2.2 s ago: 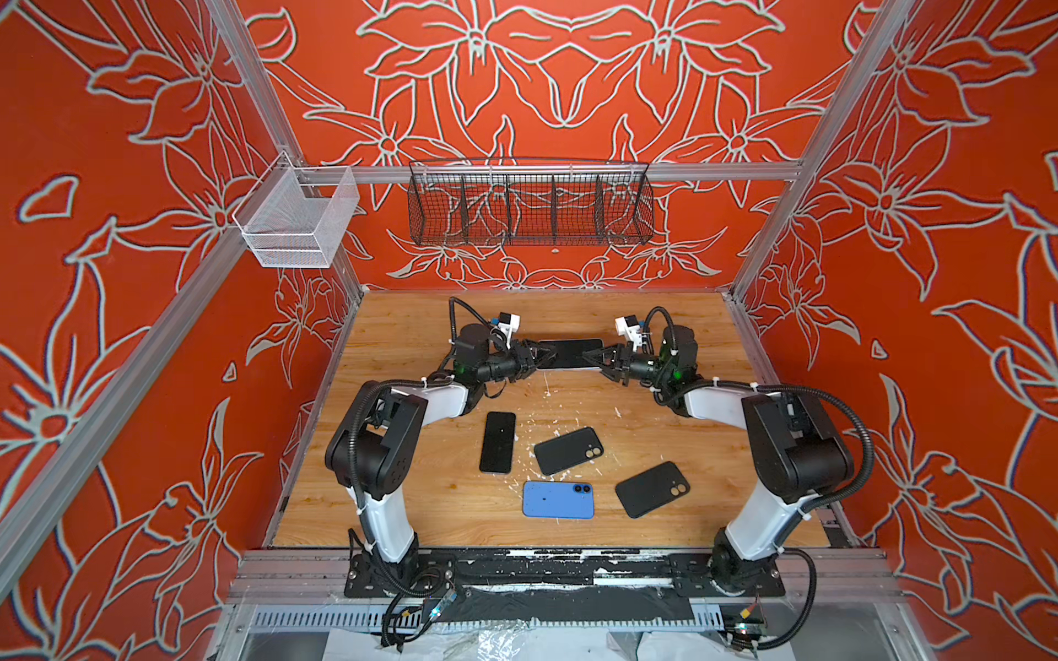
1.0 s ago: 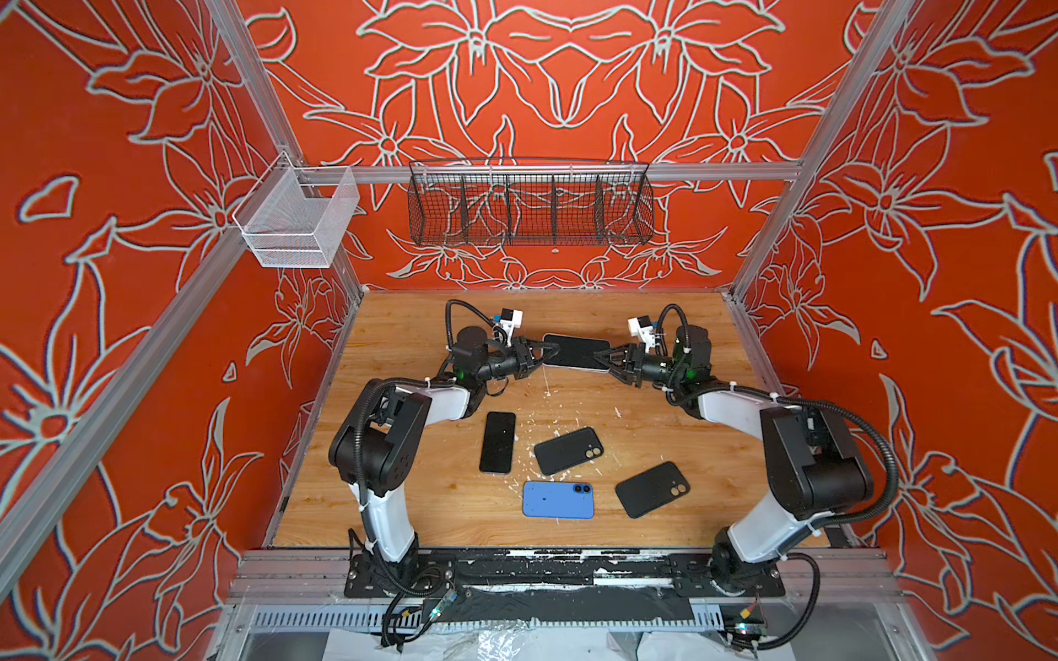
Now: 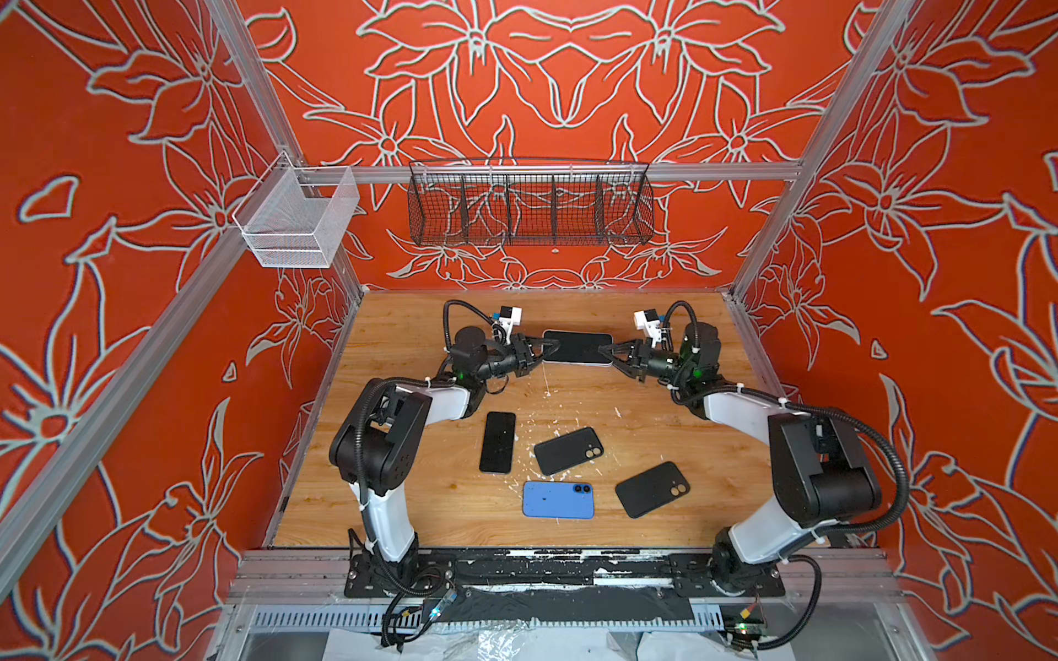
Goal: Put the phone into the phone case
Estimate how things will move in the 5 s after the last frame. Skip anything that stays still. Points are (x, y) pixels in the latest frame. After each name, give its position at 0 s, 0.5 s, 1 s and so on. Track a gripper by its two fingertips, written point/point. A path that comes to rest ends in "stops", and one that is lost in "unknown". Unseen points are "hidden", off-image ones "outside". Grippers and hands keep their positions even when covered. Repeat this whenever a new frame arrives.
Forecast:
left gripper: (559, 344)/(552, 354) (560, 342)/(555, 352) (565, 345)/(560, 354) (570, 347)/(565, 355) (572, 346)/(567, 354) (573, 343)/(568, 351) (575, 343)/(570, 352) stops

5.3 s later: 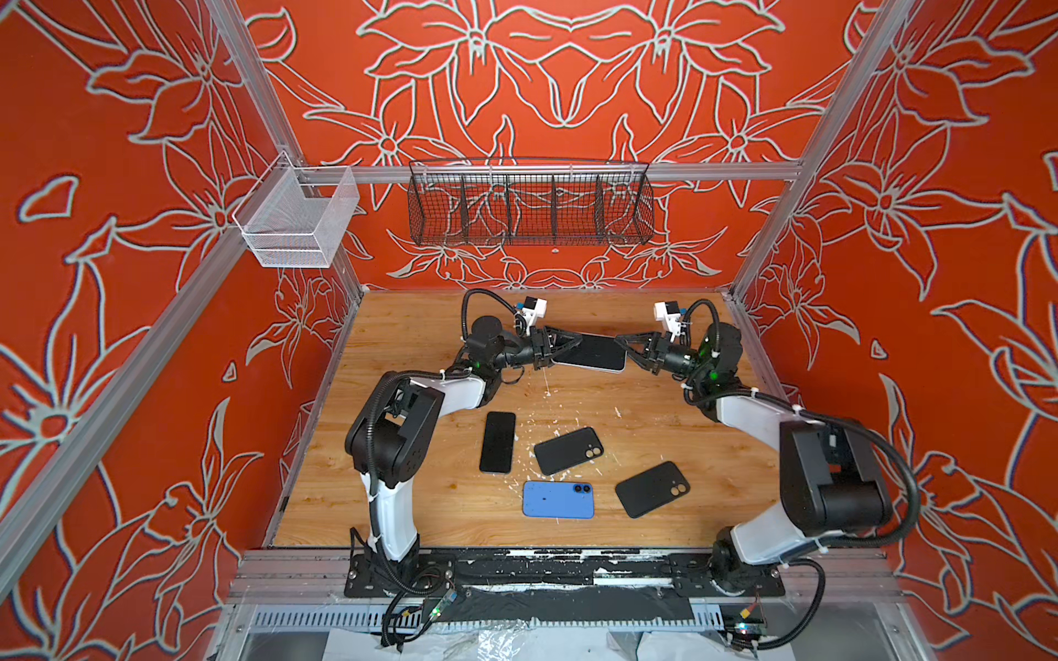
right gripper: (615, 339)/(625, 352) (619, 344)/(628, 356) (622, 342)/(630, 354) (620, 341)/(630, 352) (620, 339)/(628, 351) (630, 340)/(634, 347) (612, 354)/(617, 365) (608, 353)/(616, 365) (603, 353)/(612, 367) stops

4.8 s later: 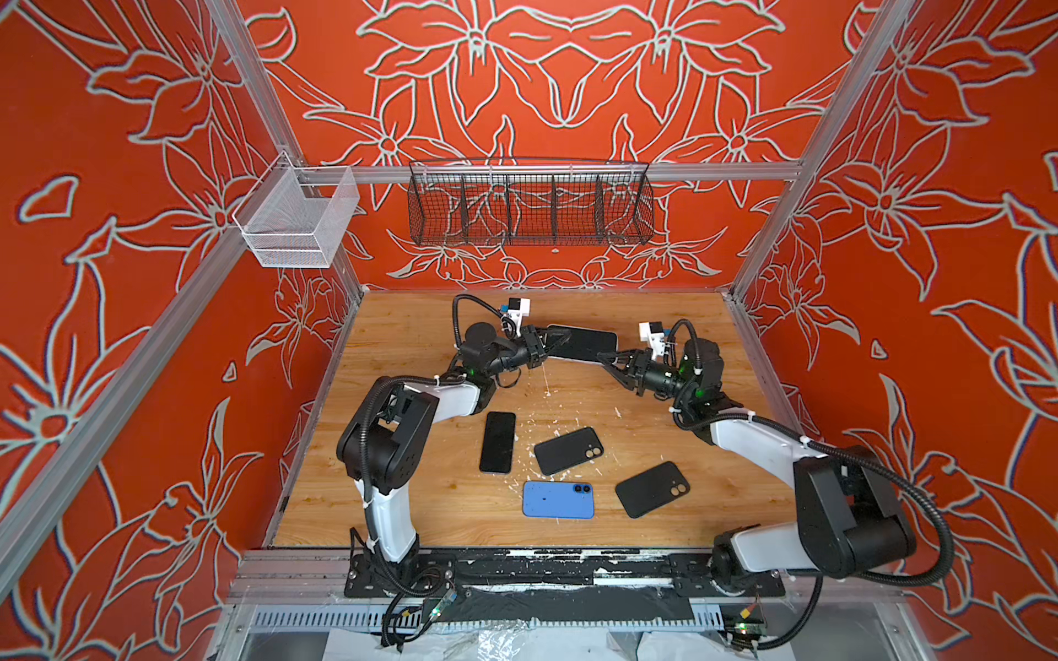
right gripper: (598, 354)/(605, 367) (602, 354)/(608, 367) (605, 352)/(612, 364) (610, 335)/(615, 345) (608, 335)/(613, 347) (605, 338)/(613, 351) (604, 338)/(613, 351) (605, 339)/(613, 352) (605, 342)/(616, 355) stops

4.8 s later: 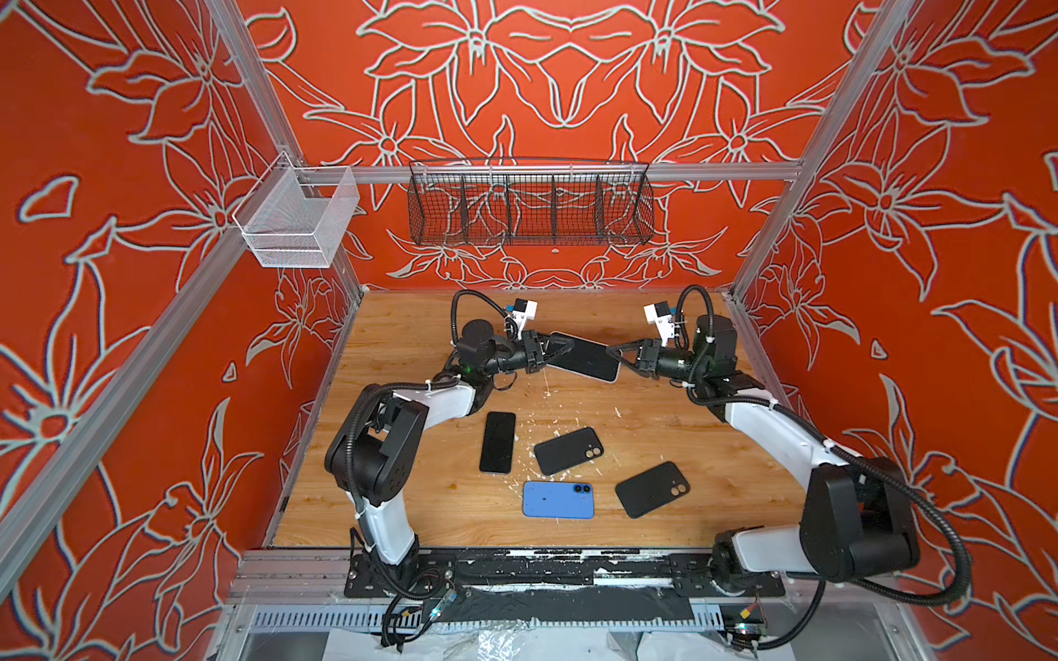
black phone with pale rim: (582, 357) (579, 347) (580, 346) (582, 346) (584, 344) (579, 327) (585, 330) (580, 327) (575, 323) (524, 343) (476, 364)
left gripper: (572, 345)/(567, 354) (567, 337)/(562, 345) (569, 337)/(564, 345) (570, 336)/(565, 344) (572, 334)/(567, 342) (565, 324)/(562, 334) (574, 327)/(569, 337) (547, 322)/(545, 344) (521, 317)/(521, 351) (508, 345)/(506, 378) (500, 374)/(495, 405)
right gripper: (608, 347)/(620, 360) (617, 340)/(620, 349) (616, 339)/(620, 348) (616, 337)/(621, 348) (617, 334)/(622, 345) (598, 349)/(602, 362) (600, 339)/(597, 352) (598, 328)/(593, 341) (596, 318)/(589, 329) (543, 330)/(538, 344) (492, 345)/(489, 360)

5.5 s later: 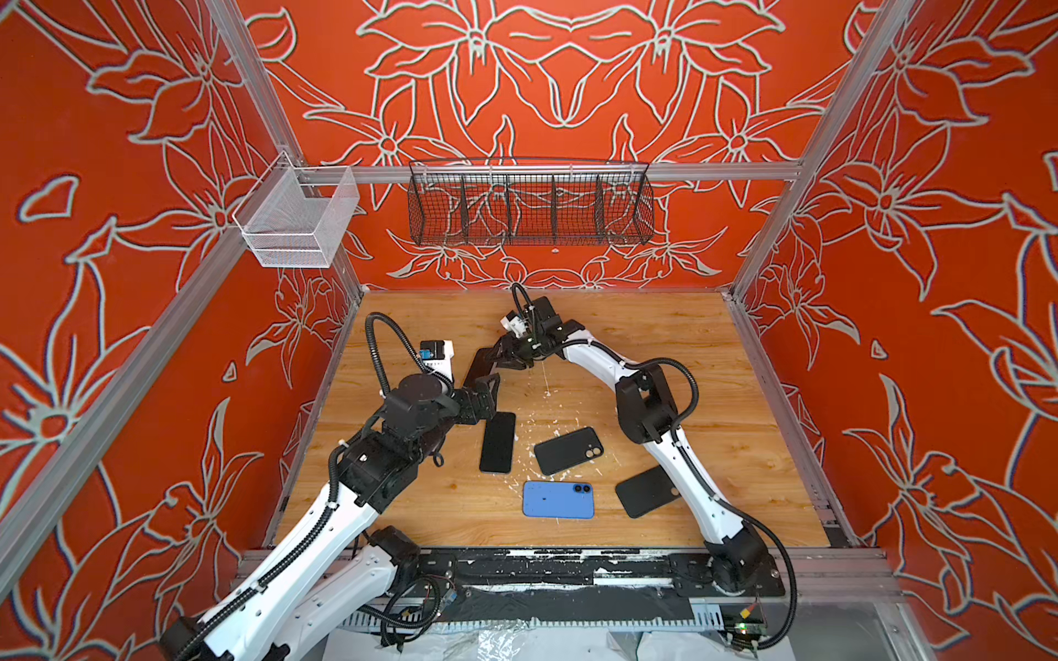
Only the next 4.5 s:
left gripper: (498, 375)/(493, 405) (497, 378)/(493, 407) (497, 398)/(497, 424) (501, 437)/(509, 460) (504, 443)/(515, 467) (514, 426)/(523, 447) stops
right gripper: (498, 345)/(496, 360) (500, 344)/(511, 356) (550, 357)/(565, 370) (583, 405)/(595, 420) (597, 424)/(604, 441) (591, 432)/(598, 448) (588, 434)/(595, 450) (579, 429)/(591, 438) (586, 427)/(597, 435) (589, 430)/(600, 439)

